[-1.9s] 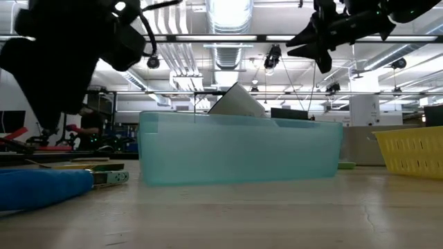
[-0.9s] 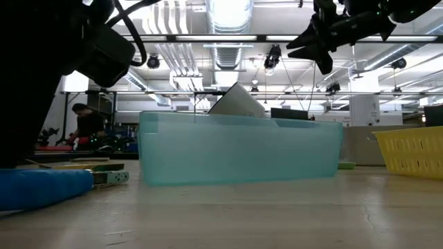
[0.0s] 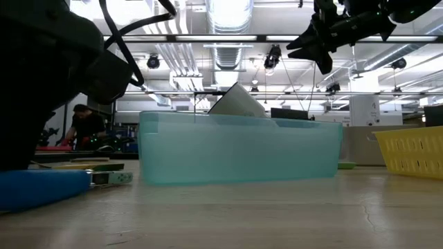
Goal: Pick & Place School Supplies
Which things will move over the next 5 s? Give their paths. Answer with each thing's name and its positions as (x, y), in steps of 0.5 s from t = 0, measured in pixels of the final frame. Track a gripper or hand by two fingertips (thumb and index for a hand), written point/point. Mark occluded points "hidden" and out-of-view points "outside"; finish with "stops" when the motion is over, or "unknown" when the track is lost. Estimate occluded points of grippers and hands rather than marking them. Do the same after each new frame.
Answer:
blue-handled hole punch: (50, 187) (51, 166) (67, 111) (132, 25) (168, 14) (200, 6) (220, 7) (239, 8) (254, 8) stops
hand on the left: (64, 145)/(61, 145) (75, 131)/(72, 132) (81, 129)/(79, 130) (78, 128)/(75, 130) stops
hand on the right: (85, 140)/(82, 141) (83, 127)/(79, 128) (88, 125)/(85, 125) stops
robot's left gripper: (11, 181)/(21, 177) (10, 179)/(14, 177) (25, 114)/(27, 113) (149, 19)/(152, 16) outside (199, 11)/(200, 10) (213, 3)/(215, 1) (236, 9)/(238, 7) (251, 9)/(253, 7) stops
robot's right gripper: (287, 48)/(288, 54) (287, 48)/(288, 54) (287, 49)/(288, 54) (287, 50)/(288, 56) (284, 38)/(283, 42) (281, 23)/(281, 34) (280, 22)/(280, 38) (280, 6)/(277, 19) (279, 4)/(276, 16) (257, 14)/(255, 26) (253, 11)/(250, 24)

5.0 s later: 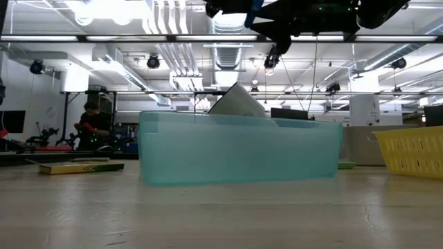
blue-handled hole punch: (254, 8) (246, 3) (247, 2) (247, 2) (248, 2) (248, 3) (250, 6) (250, 7) (250, 7) (285, 24) (321, 41)
robot's left gripper: (250, 12)/(251, 10) (242, 5)/(244, 4) (245, 3)/(246, 1) (245, 3)/(246, 1) (245, 3)/(246, 1) (245, 3)/(246, 2) (243, 6)/(247, 2) (236, 15)/(243, 10) (214, 22)/(221, 20) (207, 22)/(215, 18) (208, 22)/(215, 19)
robot's right gripper: (253, 11)/(250, 24) (255, 12)/(251, 25) outside/(249, 7) outside outside outside outside outside outside/(249, 1) (288, 51)/(290, 52) (318, 38)/(320, 39)

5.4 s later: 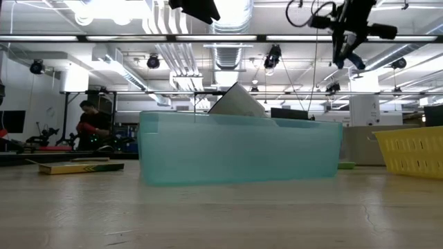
blue-handled hole punch: (350, 55) (354, 91) hidden hidden hidden hidden hidden hidden hidden hidden hidden
hand on the left: (80, 127)/(78, 129) (78, 125)/(76, 127) (78, 125)/(75, 127) (78, 125)/(75, 127) (77, 126)/(75, 127) (76, 127)/(74, 127) (75, 127)/(71, 127) (73, 128)/(69, 128) stops
hand on the right: (85, 125)/(81, 125) (85, 123)/(80, 123) (84, 123)/(80, 123) (84, 124)/(80, 124) (82, 125)/(79, 126) (81, 126)/(77, 127) stops
robot's left gripper: (208, 22)/(215, 19) (206, 37)/(212, 35) (204, 43)/(210, 42) (205, 42)/(211, 41) (209, 38)/(215, 38) (211, 35)/(218, 34) (211, 36)/(218, 35) (211, 36)/(218, 35) (211, 36)/(218, 35) (207, 25)/(213, 24) (187, 9)/(193, 4)
robot's right gripper: (336, 62)/(339, 63) (343, 98)/(346, 98) (346, 121)/(349, 121) (355, 135)/(359, 134) (353, 142)/(357, 142) (362, 145)/(367, 144) (355, 145)/(366, 145) (344, 116)/(353, 117) (325, 56)/(330, 60) (315, 53)/(317, 57) (314, 51)/(314, 54)

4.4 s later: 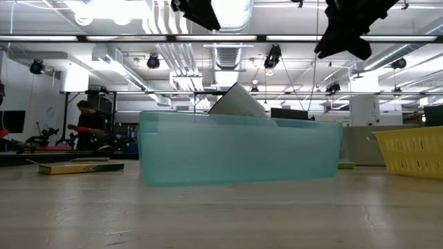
hand on the left: (71, 127)/(68, 127) (72, 125)/(68, 125) (71, 126)/(68, 125) (70, 126)/(66, 125) (64, 129)/(60, 128) (62, 130)/(58, 129) (62, 130)/(57, 129) (62, 130)/(57, 129) (64, 128)/(60, 127) (68, 129)/(64, 127) (73, 131)/(69, 129)
hand on the right: (78, 128)/(74, 128) (78, 127)/(74, 126) (76, 128)/(73, 127) (75, 129)/(70, 127) (70, 129)/(66, 128) (69, 128)/(65, 128) (69, 129)/(65, 127) (68, 128)/(63, 127) (69, 128)/(65, 126) (73, 129)/(69, 128) (78, 133)/(74, 131)
robot's left gripper: (209, 29)/(215, 28) (192, 6)/(198, 2) (166, 3)/outside (163, 4)/(166, 4) stops
robot's right gripper: (316, 52)/(318, 56) (314, 52)/(315, 54) (312, 47)/(313, 50) stops

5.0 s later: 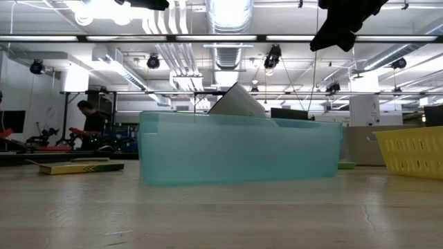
hand on the left: (73, 131)/(69, 129) (72, 129)/(68, 127) (66, 129)/(62, 127) (63, 128)/(59, 126) (61, 128)/(57, 125) (57, 128)/(54, 126) (55, 128)/(51, 125) (55, 127)/(52, 124) (56, 125)/(52, 123) (60, 126)/(56, 124) (64, 127)/(60, 125)
hand on the right: (78, 133)/(74, 131) (76, 130)/(72, 129) (71, 129)/(66, 128) (68, 129)/(64, 128) (66, 129)/(62, 128) (62, 130)/(57, 128) (59, 130)/(55, 128) (60, 129)/(55, 128) (60, 127)/(56, 127) (65, 127)/(61, 126) (71, 127)/(66, 126)
robot's right gripper: (311, 47)/(311, 49) (319, 58)/(320, 60) (319, 84)/(321, 87) (323, 123)/(324, 125) (332, 145)/(333, 147) (336, 151)/(335, 154) (336, 153)/(333, 154) (337, 160)/(335, 160) (334, 160)/(332, 160) (336, 164)/(333, 164) (331, 154)/(328, 154)

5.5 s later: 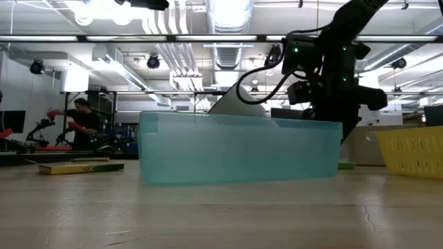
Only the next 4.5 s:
green eraser: (342, 165) (342, 165) (342, 165) (341, 166) (339, 166) hidden hidden (375, 84) (418, 99) hidden
hand on the left: (53, 116)/(48, 117) (51, 109)/(46, 109) (46, 113)/(42, 113) stops
hand on the right: (73, 124)/(69, 123) (70, 125)/(66, 124) (66, 123)/(62, 123) (63, 123)/(59, 122) (61, 124)/(57, 123) stops
robot's right gripper: (328, 155)/(322, 155) (325, 157)/(320, 157) (330, 158)/(326, 157) (328, 167)/(324, 166) (328, 168)/(324, 166) (322, 160)/(319, 159) (314, 104)/(313, 104) (365, 81)/(362, 85) (424, 110)/(419, 114) outside/(440, 145)

